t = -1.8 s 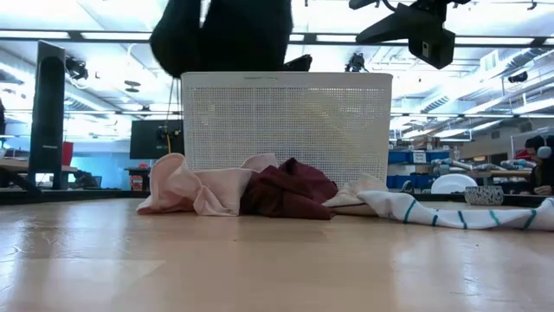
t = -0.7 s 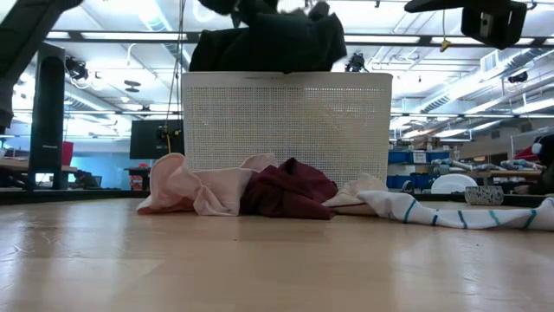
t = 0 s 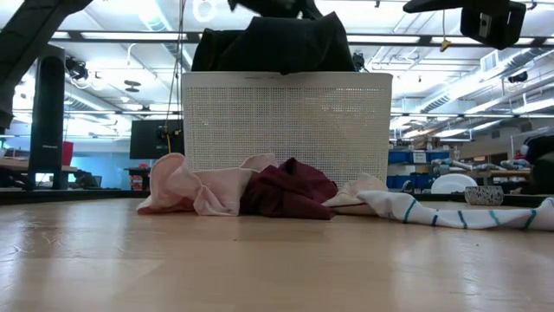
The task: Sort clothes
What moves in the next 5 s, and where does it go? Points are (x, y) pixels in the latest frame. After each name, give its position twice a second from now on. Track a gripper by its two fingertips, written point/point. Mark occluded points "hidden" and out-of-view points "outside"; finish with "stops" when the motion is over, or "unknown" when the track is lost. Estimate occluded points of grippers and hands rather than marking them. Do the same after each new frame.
black garment: (272, 64) (272, 64) (272, 64) (272, 64) (276, 73) (282, 85) (288, 96) (291, 96) (292, 93) stops
robot's left gripper: (327, 37)/(332, 27) outside outside outside outside outside outside outside outside outside outside
robot's right gripper: outside outside outside outside outside (256, 66)/(256, 66) (286, 138)/(286, 138) (288, 115)/(288, 115) (318, 11)/(318, 11) outside outside

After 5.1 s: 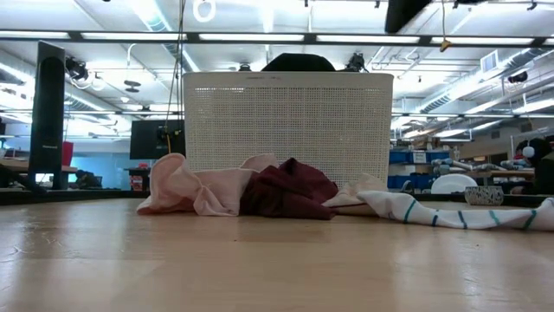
white sock with teal stripes: (462, 212) (462, 212) (462, 212) (464, 211) (454, 178) (376, 29) hidden hidden hidden hidden hidden
robot's left gripper: outside outside outside outside outside outside (158, 23)/(158, 23) (189, 25)/(189, 25) (194, 15)/(194, 14) (181, 14)/(181, 14) (151, 4)/(151, 4)
robot's right gripper: (392, 19)/(393, 20) (387, 89)/(407, 97) (412, 145)/(430, 152) (493, 214)/(498, 214) (500, 171)/(500, 171) (380, 7)/(380, 7) outside (308, 26)/(311, 28) (328, 20)/(336, 29) outside/(304, 13) (271, 11)/(277, 29)

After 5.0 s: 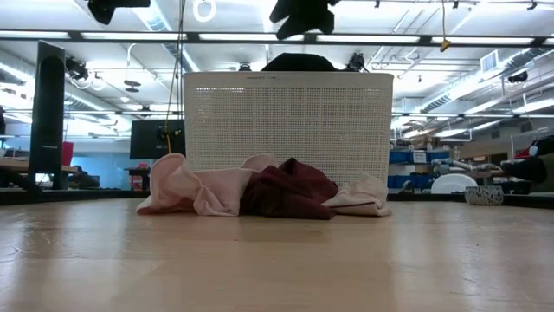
white perforated basket: (288, 139) (288, 139) (288, 139) (288, 139) (288, 139) (288, 139) (288, 139) (292, 139) (299, 138) stops
black garment: (293, 92) (293, 92) (293, 92) (293, 92) (293, 92) (293, 92) (293, 92) (296, 92) (305, 90) (309, 88) (309, 88)
pink cloth: (208, 186) (208, 186) (207, 187) (196, 186) (222, 103) (263, 23) (294, 40) (312, 55) (322, 56) stops
robot's left gripper: (151, 4)/(151, 4) (137, 6)/(137, 5) (135, 4)/(135, 4) (134, 5)/(134, 5) outside (188, 1)/(188, 0) (228, 35)/(228, 33) (251, 65)/(252, 60) (268, 64)/(270, 56) (252, 56)/(252, 50) (216, 34)/(216, 27)
robot's right gripper: (271, 11)/(277, 29) (238, 87)/(245, 96) (229, 168)/(233, 162) (226, 172)/(226, 172) outside outside (293, 17)/(294, 17) (309, 18)/(316, 24) outside outside outside

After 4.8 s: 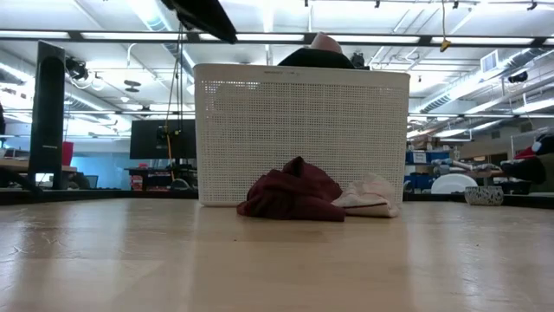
maroon cloth: (292, 192) (292, 192) (292, 192) (292, 193) (290, 169) (290, 118) (291, 51) (254, 42) (257, 59) (264, 64) (258, 76)
cream sock with maroon toe: (365, 198) (365, 198) (365, 198) (366, 198) (368, 198) (375, 192) (396, 187) (414, 199) stops
robot's left gripper: (235, 42)/(234, 36) (181, 17)/(180, 3) (236, 54)/(247, 37) (295, 158)/(310, 150) (306, 159)/(306, 159) outside outside outside outside (259, 36)/(262, 32) (231, 4)/outside
robot's right gripper: outside outside outside outside outside outside (487, 46)/(489, 68) (457, 63)/(460, 88) (405, 83)/(418, 105) (383, 82)/(400, 104) (419, 107)/(435, 122)

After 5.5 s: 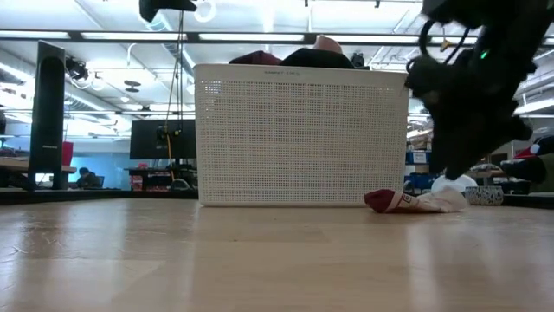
white perforated basket: (301, 136) (301, 136) (301, 136) (301, 136) (301, 136) (301, 136) (301, 136) (309, 136) (313, 136) stops
black garment: (309, 88) (309, 88) (309, 88) (309, 88) (309, 88) (309, 88) (309, 88) (316, 98) stops
cream sock with maroon toe: (416, 201) (392, 201) (365, 181) (324, 86) (385, 113) (294, 10) (267, 57) hidden hidden hidden hidden
robot's left gripper: (196, 9)/outside (192, 5)/outside outside outside (193, 8)/(196, 1) (186, 37)/(186, 34) (175, 39)/(175, 35) (157, 36)/(157, 30) (158, 20)/(158, 13) (159, 14)/(158, 7) (159, 11)/(159, 4)
robot's right gripper: (436, 165)/(452, 171) (389, 210)/(416, 207) (346, 157)/(347, 158) (320, 63)/(320, 63) (378, 92)/(378, 92) outside (264, 46)/(264, 46) (259, 143)/(260, 143) (269, 105)/(270, 105) (305, 60)/(309, 65) (322, 67)/(324, 69)

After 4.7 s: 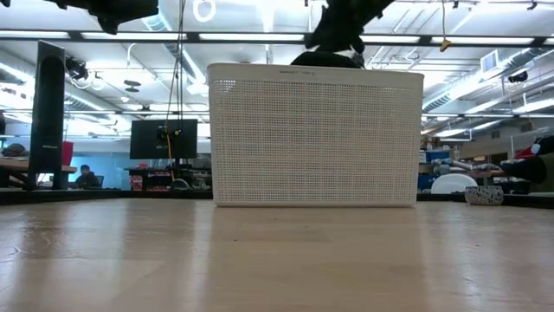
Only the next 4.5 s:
white perforated basket: (315, 136) (313, 136) (302, 138) (293, 139) stops
black garment: (322, 94) (318, 100) (304, 102) hidden hidden (293, 106) stops
robot's left gripper: (159, 11)/(159, 4) (159, 11)/(159, 4) (159, 10)/(159, 2) (159, 9)/(158, 1) (159, 9)/(158, 1) (160, 6)/outside outside (159, 5)/outside (163, 31)/(154, 18) (157, 55)/(148, 44)
robot's right gripper: (306, 39)/(313, 48) (331, 101)/(332, 102) (312, 121)/(312, 121) (318, 123)/(318, 123) (322, 130)/(322, 130) (322, 55)/(322, 55) (328, 18)/(328, 18) (358, 25)/(358, 26) (355, 68)/(355, 69) (390, 79)/(389, 80)

